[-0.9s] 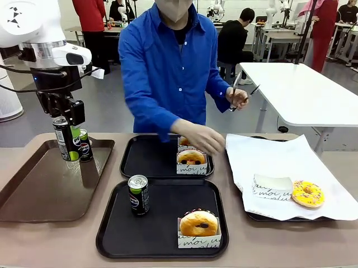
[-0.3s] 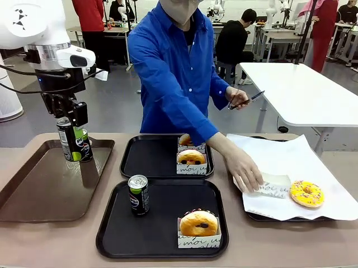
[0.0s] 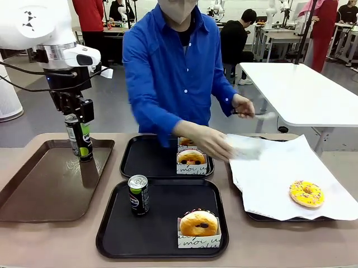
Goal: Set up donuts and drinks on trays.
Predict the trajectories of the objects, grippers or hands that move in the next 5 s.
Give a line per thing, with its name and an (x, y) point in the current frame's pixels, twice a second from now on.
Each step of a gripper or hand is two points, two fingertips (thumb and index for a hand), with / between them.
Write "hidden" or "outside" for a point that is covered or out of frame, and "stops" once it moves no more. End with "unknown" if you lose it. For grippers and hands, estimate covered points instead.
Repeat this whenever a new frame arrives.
black and green Pepsi can: (79, 136) (102, 127) (121, 131) (130, 144) (132, 151) stops
white paper box with lettering: (244, 148) (163, 123) (162, 114) (163, 113) (166, 112) (169, 108) (170, 106) (174, 123) (187, 163) (196, 195) (195, 195)
yellow sprinkled donut: (307, 194) (307, 194) (308, 196) (304, 192) (264, 136) (207, 105) (170, 95) (174, 116) (186, 156) (195, 190) (194, 191)
metal tongs: (255, 114) (285, 149) (293, 163) (292, 165) (258, 125) (221, 101) (197, 92) (204, 96) (223, 98) (239, 99) (230, 101)
hand on the left: (231, 146)/(235, 154) (156, 113)/(154, 123) (156, 105)/(154, 114) (154, 104)/(156, 113) (159, 103)/(159, 113) (160, 101)/(161, 109) (160, 99)/(161, 106) (163, 114)/(164, 122) (174, 151)/(175, 162) (182, 181)/(182, 196) (166, 131)/(163, 139)
hand on the right: (246, 110)/(254, 116) (279, 140)/(279, 150) (288, 155)/(284, 164) (287, 158)/(282, 165) (257, 124)/(263, 127) (225, 100)/(227, 106) (205, 91)/(202, 99) (207, 95)/(206, 103) (216, 98)/(220, 105) (224, 100)/(232, 107) (219, 101)/(225, 110)
robot's left gripper: (86, 132)/(75, 126) (108, 123)/(97, 118) (128, 130)/(119, 125) (136, 143)/(127, 139) (139, 145)/(127, 138) (134, 134)/(119, 125) (120, 143)/(101, 134) (94, 149)/(72, 141) (95, 150)/(73, 141) (85, 141)/(63, 137) (34, 130)/(19, 141)

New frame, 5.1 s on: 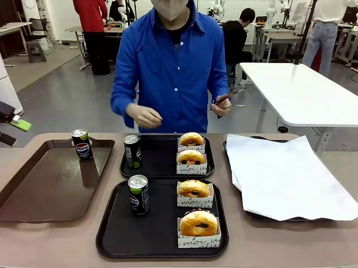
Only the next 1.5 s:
metal tongs: (228, 102) (213, 99) stops
hand on the left: (162, 119)/(159, 124) (128, 136)/(125, 142) outside outside
hand on the right: (217, 101)/(224, 110) (202, 100)/(209, 109) stops
robot's left gripper: (26, 130)/(14, 144) (3, 132)/outside outside outside

